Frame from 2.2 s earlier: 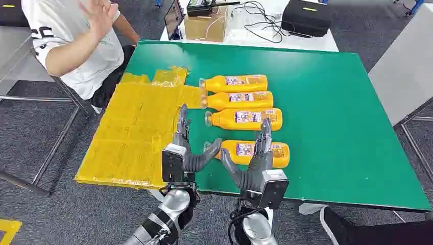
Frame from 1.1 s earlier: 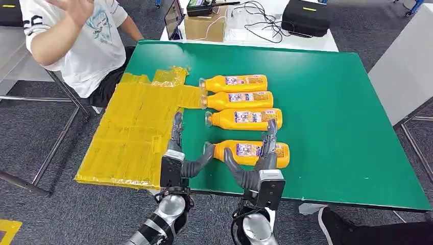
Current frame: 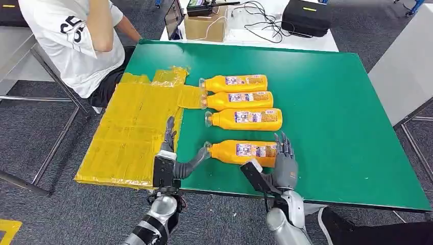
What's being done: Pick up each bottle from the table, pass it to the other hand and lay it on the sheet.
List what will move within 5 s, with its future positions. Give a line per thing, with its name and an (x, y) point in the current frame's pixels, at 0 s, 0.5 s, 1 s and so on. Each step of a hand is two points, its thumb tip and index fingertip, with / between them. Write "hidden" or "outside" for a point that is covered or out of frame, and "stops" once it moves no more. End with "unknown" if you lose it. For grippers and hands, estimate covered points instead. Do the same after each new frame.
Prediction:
orange juice bottle: (248, 153) (248, 153) (248, 153) (247, 150) (244, 146) (233, 137) (222, 128) (204, 125) (185, 128) (185, 131) (181, 132)
left robot hand: (206, 148)/(172, 117) (205, 149)/(171, 118) (206, 149)/(174, 118) (207, 147)/(176, 118) (206, 145)/(177, 117) (204, 144)/(174, 116) (201, 143)/(172, 114) (200, 141)/(171, 117) (201, 137)/(172, 122) (201, 135)/(171, 122) (197, 135)/(168, 121)
right robot hand: (257, 164)/(277, 133) (254, 165)/(273, 136) (244, 167)/(262, 133) (242, 162)/(256, 135) (239, 157)/(249, 135) (233, 152)/(244, 128) (226, 147)/(239, 122) (212, 145)/(223, 119) (196, 148)/(205, 119) (193, 152)/(206, 117) (192, 154)/(210, 113)
human hand on the left: outside outside (124, 32)/(128, 35) (125, 32)/(129, 35) (127, 33)/(131, 38) (129, 42)/(133, 46) (132, 50)/(134, 54) (128, 55)/(131, 60) (119, 60)/(124, 65) (120, 73)/(123, 78) (130, 87)/(132, 94)

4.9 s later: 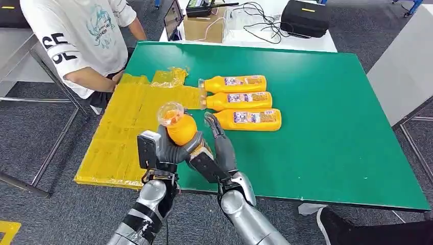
orange juice bottle: (185, 133) (164, 132) (144, 131) (140, 136) (140, 137) (140, 139) (140, 131) (139, 117) (142, 89) (146, 78) (147, 76)
orange juice bottle: (245, 120) (247, 131) (248, 142) (248, 155) (247, 156) (247, 156) (247, 155) stops
left robot hand: (200, 134)/(169, 122) (184, 137)/(165, 118) (169, 140)/(161, 114) (165, 149)/(161, 120) (163, 153)/(157, 120) (161, 158)/(153, 120) (160, 154)/(149, 115) (161, 143)/(144, 107) (163, 140)/(144, 104) (165, 140)/(145, 104) (169, 139)/(151, 102)
right robot hand: (190, 156)/(207, 114) (201, 146)/(224, 107) (212, 137)/(240, 99) (214, 138)/(241, 101) (213, 143)/(236, 107) (213, 149)/(230, 114) (221, 153)/(236, 119) (234, 155)/(248, 124) (238, 156)/(252, 125) (239, 157)/(253, 128) (252, 160)/(264, 131)
human hand on the left: (120, 83)/(123, 88) (168, 106)/(168, 117) (216, 130)/(212, 147) (202, 118)/(198, 138) (162, 83)/(161, 94) (122, 48)/(123, 50) (111, 55)/(111, 58) (118, 89)/(115, 100) outside outside outside

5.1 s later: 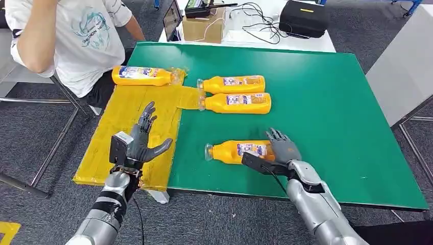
orange juice bottle: (249, 152) (249, 152) (248, 144) (234, 133) (218, 122) (216, 111) (189, 112) (186, 117) (184, 122) (156, 112) (137, 141)
left robot hand: (170, 139)/(153, 102) (171, 138)/(153, 100) (173, 136)/(156, 99) (177, 134)/(160, 98) (181, 132)/(163, 97) (186, 131)/(168, 98) (202, 134)/(180, 110) (200, 134)/(177, 113) (198, 135)/(175, 115) (172, 119)/(145, 101) (150, 153)/(153, 128)
right robot hand: (255, 160)/(267, 132) (256, 160)/(267, 132) (257, 156)/(267, 133) (245, 153)/(255, 129) (229, 152)/(240, 124) (221, 143)/(237, 117) (200, 148)/(212, 118) (193, 156)/(207, 122) (186, 164)/(202, 126) (199, 151)/(220, 114) (207, 138)/(233, 101)
human hand on the left: outside outside outside outside (124, 60)/(129, 59) (122, 70)/(126, 74) (122, 70)/(126, 74) (122, 70)/(126, 74) (122, 70)/(126, 74) (106, 46)/(111, 58) (221, 95)/(218, 109)

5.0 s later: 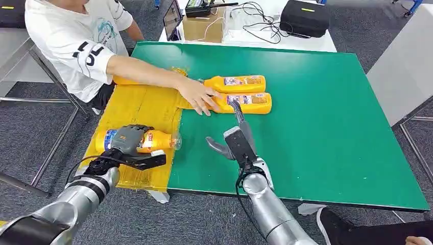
orange juice bottle: (137, 141) (138, 139) (139, 138) (140, 139) (140, 139) (141, 130) (143, 108) (145, 89) stops
orange juice bottle: (237, 104) (240, 133) (242, 161) (242, 161) (242, 161) (242, 160) (242, 156) (242, 153) (240, 146) (228, 133) (212, 123)
left robot hand: (150, 153)/(153, 128) (150, 152)/(153, 125) (149, 150)/(150, 120) (150, 151)/(144, 116) (153, 153)/(138, 114) (156, 150)/(140, 111) (164, 146)/(148, 106) (171, 141)/(155, 101) (174, 137)/(159, 97) (183, 134)/(168, 96) (195, 138)/(181, 104)
right robot hand: (207, 138)/(233, 101) (206, 137)/(232, 98) (208, 138)/(233, 100) (214, 146)/(235, 109) (219, 154)/(238, 117) (226, 158)/(244, 123) (241, 162)/(255, 133) (253, 163)/(265, 140) (251, 160)/(262, 139) (233, 161)/(248, 136) (215, 155)/(234, 131)
human hand on the left: (221, 95)/(218, 109) (223, 124)/(220, 143) (215, 133)/(217, 151) (176, 100)/(183, 109) (120, 86)/(128, 97) (113, 97)/(119, 107) (114, 86)/(122, 95) (114, 77)/(122, 86) (113, 78)/(115, 89) (116, 79)/(119, 87) (115, 76)/(119, 83)

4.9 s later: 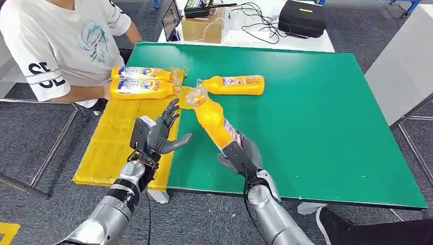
orange juice bottle: (216, 125) (200, 118) (195, 117) (186, 120) (184, 116) (175, 113) (161, 110) (126, 110) (125, 134) (132, 138) (133, 138)
orange juice bottle: (232, 85) (232, 85) (232, 85) (232, 85) (232, 85) (232, 85) (232, 85) (236, 105) (235, 148) stops
left robot hand: (191, 135)/(177, 99) (208, 149)/(190, 117) (202, 149)/(186, 116) (194, 148)/(177, 119) (196, 142)/(174, 117) (189, 134)/(164, 112) (178, 124)/(149, 107) (140, 125)/(117, 104) (131, 147)/(129, 120) (136, 148)/(136, 123) (137, 150)/(132, 116)
right robot hand: (219, 156)/(237, 131) (205, 154)/(223, 128) (199, 155)/(218, 128) (188, 157)/(207, 127) (181, 159)/(201, 122) (180, 160)/(199, 120) (182, 158)/(201, 120) (195, 150)/(217, 112) (195, 148)/(219, 110) (196, 148)/(217, 108) (205, 153)/(222, 114)
human hand on the left: (114, 81)/(118, 89) (119, 63)/(124, 66) (115, 70)/(120, 73) outside outside outside outside outside outside outside outside
human hand on the right: outside outside outside outside outside outside (193, 63)/(210, 62) (209, 107)/(231, 100) (204, 150)/(220, 141) (188, 125)/(204, 118) (130, 40)/(135, 45)

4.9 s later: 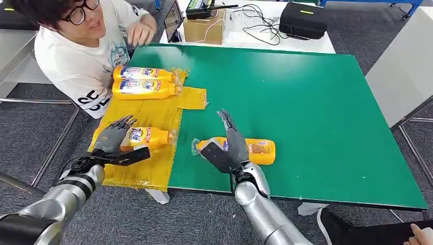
orange juice bottle: (133, 138) (133, 138) (133, 138) (133, 138) (133, 138) (133, 138) (133, 138) (136, 122) (138, 107) stops
orange juice bottle: (235, 150) (235, 150) (234, 147) (234, 143) (233, 140) (222, 116) (198, 111) (193, 108) (192, 107) (187, 108) (180, 106)
left robot hand: (137, 150)/(133, 116) (137, 148)/(130, 116) (148, 142)/(139, 109) (159, 136)/(149, 102) (170, 130)/(158, 95) (177, 128)/(162, 95) (197, 133)/(179, 107) (205, 134)/(184, 109) (206, 132)/(184, 109) (202, 128)/(177, 108) (195, 119)/(166, 101)
right robot hand: (202, 152)/(219, 112) (219, 156)/(233, 123) (228, 153)/(241, 126) (238, 151)/(249, 129) (247, 149)/(257, 133) (229, 147)/(245, 123) (208, 147)/(224, 120) (199, 147)/(217, 120) (193, 147)/(214, 121) (189, 152)/(209, 122) (188, 160)/(208, 123)
human hand on the left: outside outside outside outside outside (115, 78)/(119, 85) (111, 68)/(116, 76) (118, 79)/(121, 91) (119, 79)/(120, 91) (105, 58)/(109, 64) (114, 76)/(118, 83)

